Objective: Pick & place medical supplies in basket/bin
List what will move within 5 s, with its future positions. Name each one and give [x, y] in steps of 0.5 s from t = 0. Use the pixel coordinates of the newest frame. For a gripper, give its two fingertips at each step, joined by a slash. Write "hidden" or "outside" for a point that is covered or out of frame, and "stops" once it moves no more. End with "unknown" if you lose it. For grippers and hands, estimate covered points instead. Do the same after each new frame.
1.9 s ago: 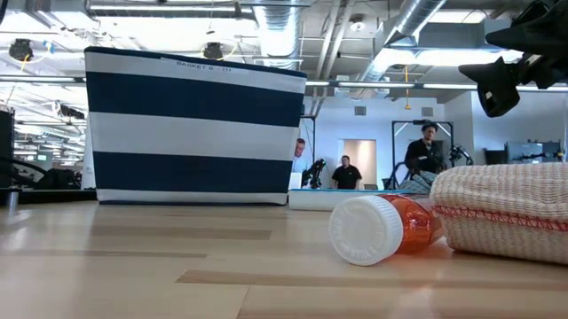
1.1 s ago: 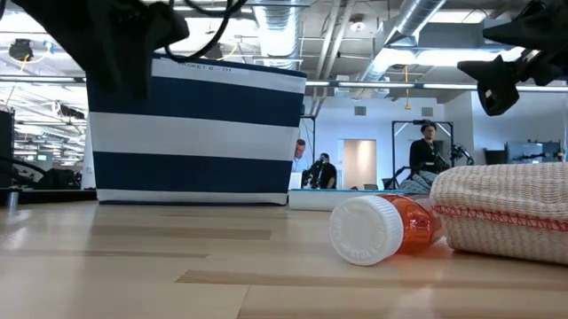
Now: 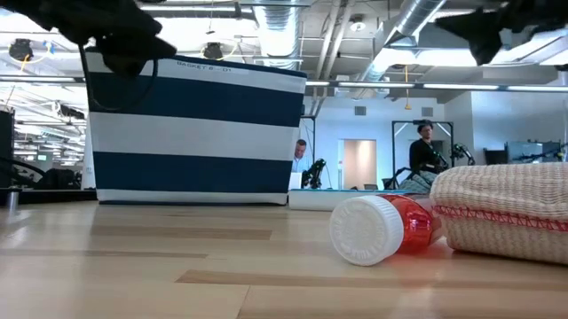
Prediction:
white gauze roll: hidden hidden hidden hidden hidden [357, 65] hidden [264, 34] hidden hidden hidden
robot's left gripper: [176, 49]/[164, 29] [189, 39]/[181, 26] [184, 56]/[175, 45] [182, 60]/[174, 49] [181, 64]/[173, 54] [181, 63]/[173, 53] [181, 61]/[172, 51] [171, 60]/[154, 46] [168, 74]/[149, 61] [173, 76]/[153, 66] [178, 65]/[159, 52]
robot's right gripper: outside/[432, 24] [421, 78]/[407, 97] [412, 171]/[398, 177] [419, 230]/[407, 228] [409, 226]/[405, 226] [348, 109]/[345, 114] outside [246, 30]/[249, 32] [219, 72]/[224, 74] [211, 54]/[223, 57] outside

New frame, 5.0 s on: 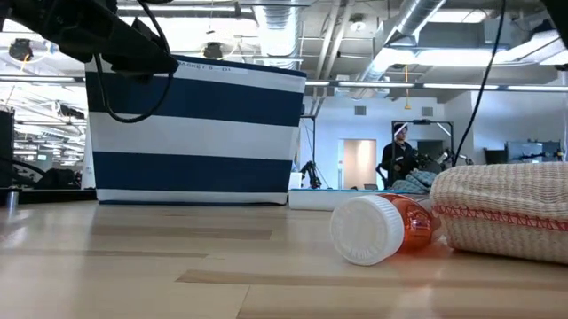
orange bottle with white cap: [387, 229] [387, 229] [387, 229] [387, 229] [387, 229] [387, 229] [387, 229] [382, 229] [383, 229] [375, 227] [378, 228]
beige bandage roll with red stitching: [506, 213] [506, 213] [506, 213] [506, 213] [506, 213] [506, 213] [506, 213] [512, 215] [508, 222] [501, 216] [448, 14]
robot's left gripper: [178, 65]/[159, 52] outside outside outside outside outside outside outside stops
robot's right gripper: outside outside [448, 0]/[435, 34] outside outside/[507, 2] outside/[552, 57] [542, 120]/[510, 141] outside/[526, 205] [561, 221]/[519, 229] [537, 218]/[524, 224] outside

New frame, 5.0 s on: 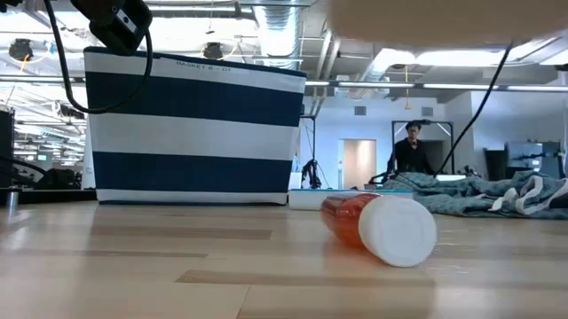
beige bandage roll with red stitching: [448, 14] [277, 16] [252, 12] [230, 41] hidden hidden hidden hidden hidden hidden hidden
robot's left gripper: outside outside outside [180, 6]/outside [177, 5]/outside [180, 3]/outside outside [178, 3]/outside [173, 24]/outside stops
robot's right gripper: outside [283, 16]/[286, 26] [251, 23]/[256, 29] [232, 40]/[237, 44] [210, 69]/[223, 71] outside/[222, 7] outside [396, 55]/[380, 70] [348, 17]/[345, 28] outside outside

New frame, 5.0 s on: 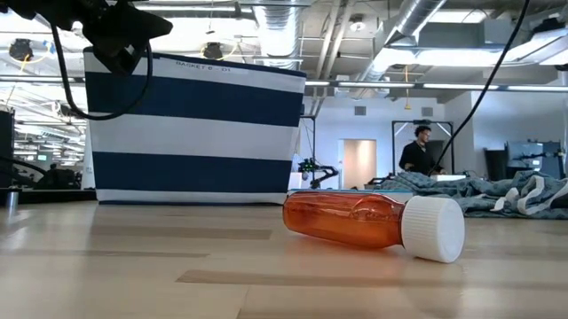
robot's left gripper: [171, 25]/outside [172, 24]/outside [167, 39]/[150, 13] [172, 59]/[159, 45] [171, 62]/[160, 43] [163, 60]/[149, 36] [170, 63]/[160, 41] [168, 65]/[159, 43] [168, 65]/[159, 42] [168, 65]/[159, 42] [166, 73]/[156, 52]
robot's right gripper: outside outside outside outside/[387, 11] outside outside outside/[460, 17] [422, 21]/[442, 59] outside/[384, 3] outside/[383, 40] [388, 52]/[435, 97]

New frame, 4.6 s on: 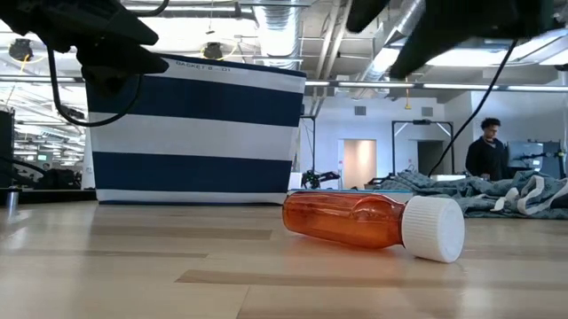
orange bottle with white cap: [375, 224] [375, 224] [375, 224] [375, 224] [375, 224] [379, 222] [376, 223] [332, 183] [280, 2] [270, 3] [243, 56]
robot's left gripper: [168, 65]/[159, 43] [165, 74]/[155, 54] [161, 81]/[151, 62] [160, 84]/[150, 65] [159, 87]/[149, 69] [159, 87]/[149, 69] [157, 91]/[147, 74] [157, 91]/[147, 74] [154, 92]/[142, 73] [159, 90]/[151, 73] [165, 89]/[159, 74]
robot's right gripper: [360, 30]/[397, 73] [416, 55]/[463, 102] [432, 121]/[456, 149] [417, 134]/[441, 163] [391, 179]/[418, 194] [405, 226]/[432, 233] [391, 239]/[413, 244] [325, 168]/[344, 192] outside/[317, 13] [265, 10]/[276, 13] [248, 72]/[258, 76]

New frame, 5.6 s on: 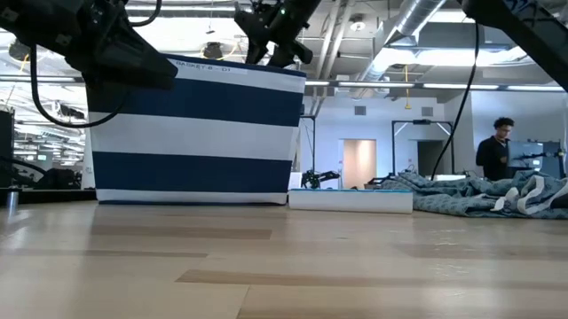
robot's right gripper: [245, 70]/[260, 75] [242, 20]/[255, 29] [315, 23]/[328, 34] [375, 55]/[385, 61] [531, 85]/[526, 80] outside outside outside outside outside outside

